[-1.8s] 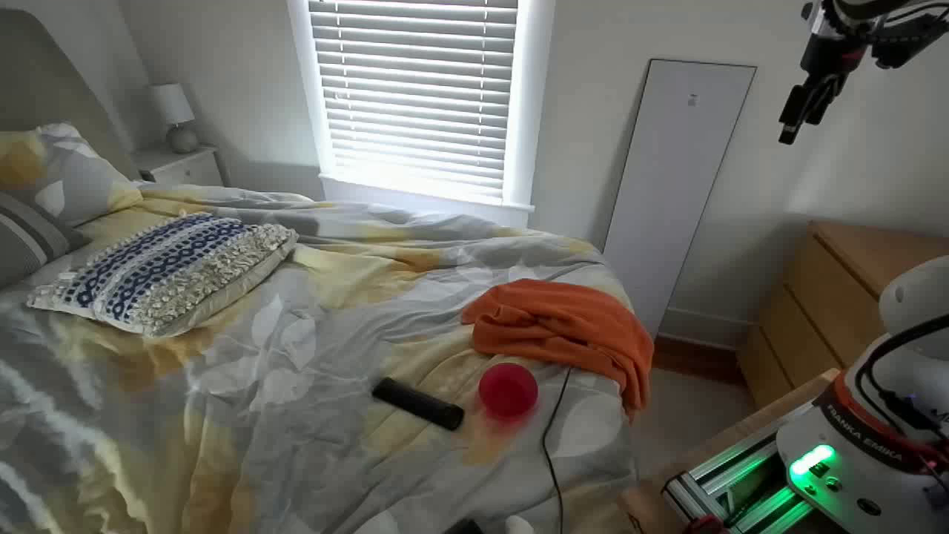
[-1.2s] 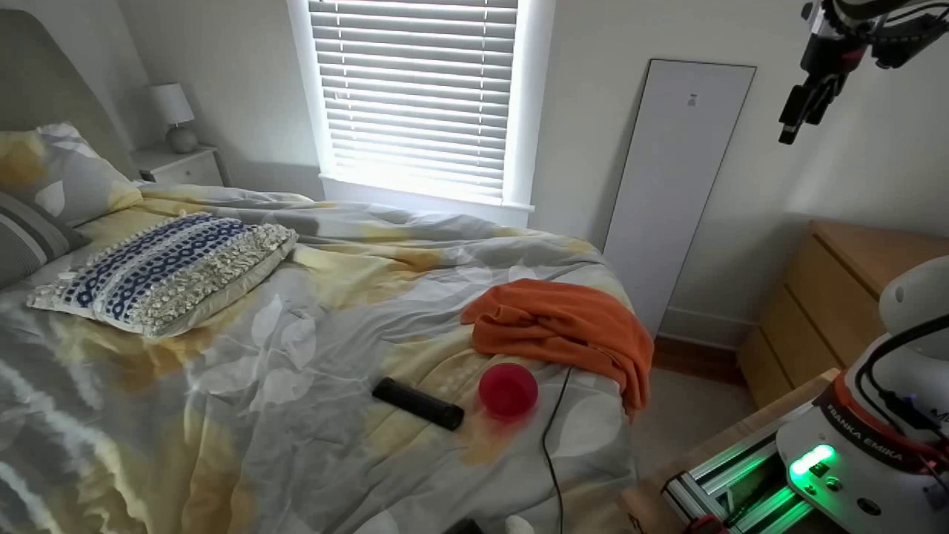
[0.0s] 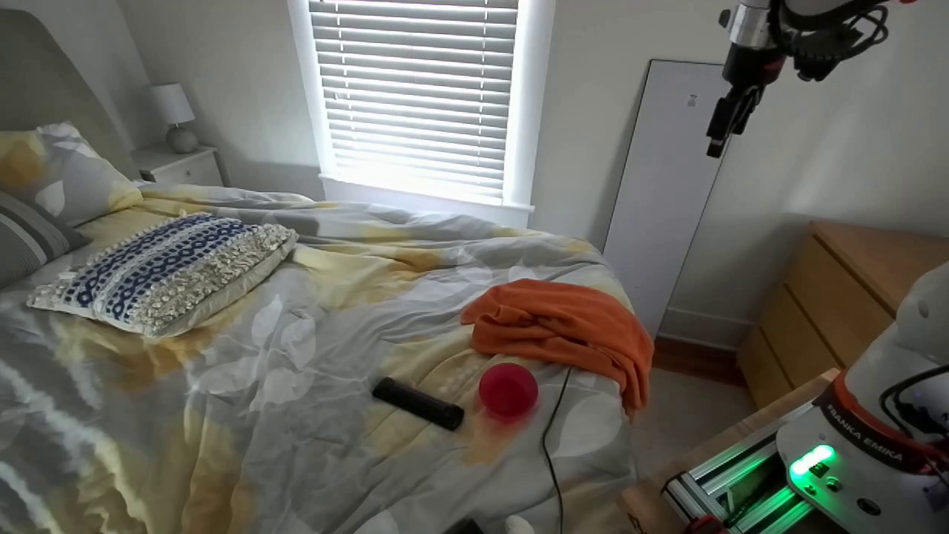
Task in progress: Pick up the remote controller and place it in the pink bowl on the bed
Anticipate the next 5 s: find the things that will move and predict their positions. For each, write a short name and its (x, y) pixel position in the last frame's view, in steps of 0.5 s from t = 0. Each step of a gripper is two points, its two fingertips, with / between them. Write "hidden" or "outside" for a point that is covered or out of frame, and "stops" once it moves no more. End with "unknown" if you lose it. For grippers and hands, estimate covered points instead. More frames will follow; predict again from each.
gripper: (737, 131)/(717, 154) (677, 174)/(654, 198) (609, 214)/(583, 242) (582, 224)/(558, 252) (570, 226)/(546, 254) (506, 262)/(485, 293) (472, 317)/(453, 353) (455, 338)/(428, 372) (448, 346)/(420, 379) (441, 365)/(413, 397) (423, 381)/(396, 414)

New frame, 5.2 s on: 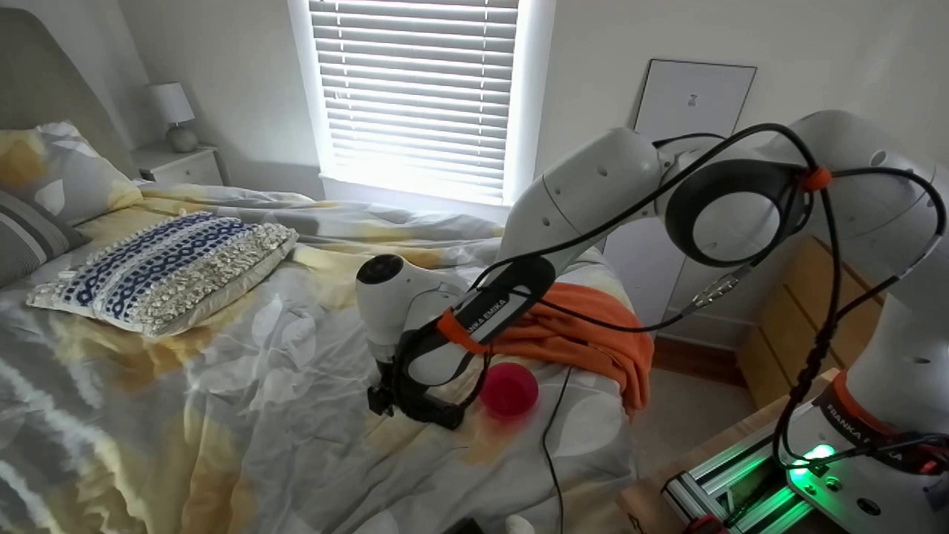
black remote controller: (418, 403) (418, 403) (416, 405) (406, 390) (420, 380) (447, 376) (475, 372) (487, 370) stops
gripper: (417, 379)/(391, 411) (417, 378)/(393, 409) (413, 391)/(400, 411) (403, 381)/(389, 398) (409, 359)/(394, 373) (438, 361)/(424, 375) (468, 361)/(454, 375) (484, 360)/(468, 371) (488, 351)/(471, 361) stops

